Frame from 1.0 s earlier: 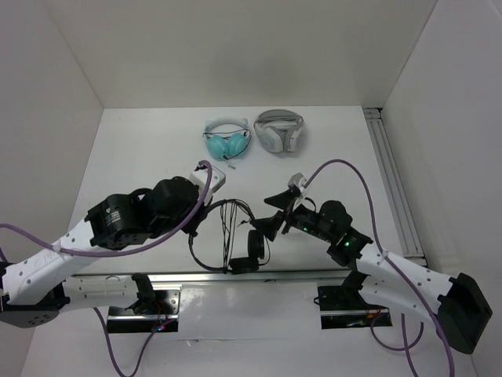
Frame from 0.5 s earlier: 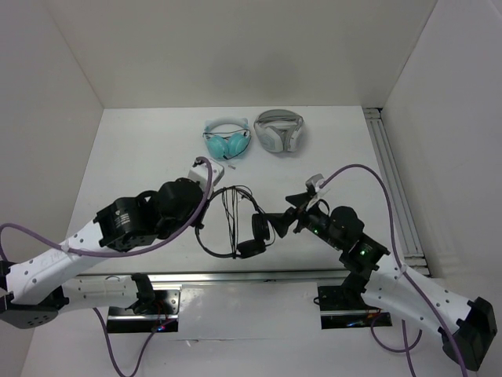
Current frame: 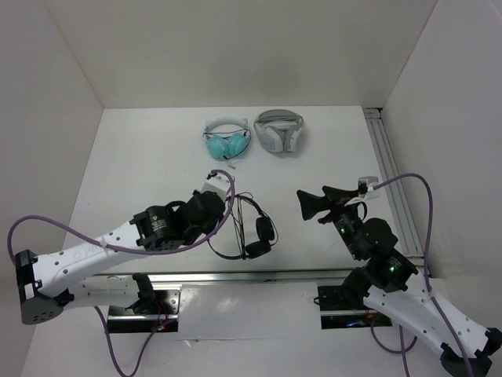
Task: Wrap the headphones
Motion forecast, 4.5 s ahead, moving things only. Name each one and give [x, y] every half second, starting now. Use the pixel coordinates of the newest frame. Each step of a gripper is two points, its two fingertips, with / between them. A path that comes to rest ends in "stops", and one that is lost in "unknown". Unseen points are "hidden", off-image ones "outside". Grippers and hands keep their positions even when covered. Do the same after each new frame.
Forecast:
black headphones with cable: [242, 228] [251, 230] [271, 227] [298, 214] [306, 200] [303, 185] [302, 177] stops
robot's left gripper: [215, 211]/[215, 212] [222, 218]/[222, 218] [244, 213]/[244, 213] [270, 203]/[271, 203] [284, 191]/[284, 191] [279, 176]/[279, 176] [276, 176]/[280, 176] [259, 181]/[281, 184] [201, 181]/[230, 181] [130, 224]/[155, 221]
robot's right gripper: [298, 190]/[322, 186] [300, 191]/[324, 188] [310, 190]/[334, 190] [334, 178]/[358, 184] [333, 179]/[357, 185] [327, 180]/[351, 185] [321, 183]/[345, 187] [317, 184]/[342, 186] [302, 172]/[332, 170] [315, 191]/[344, 186]

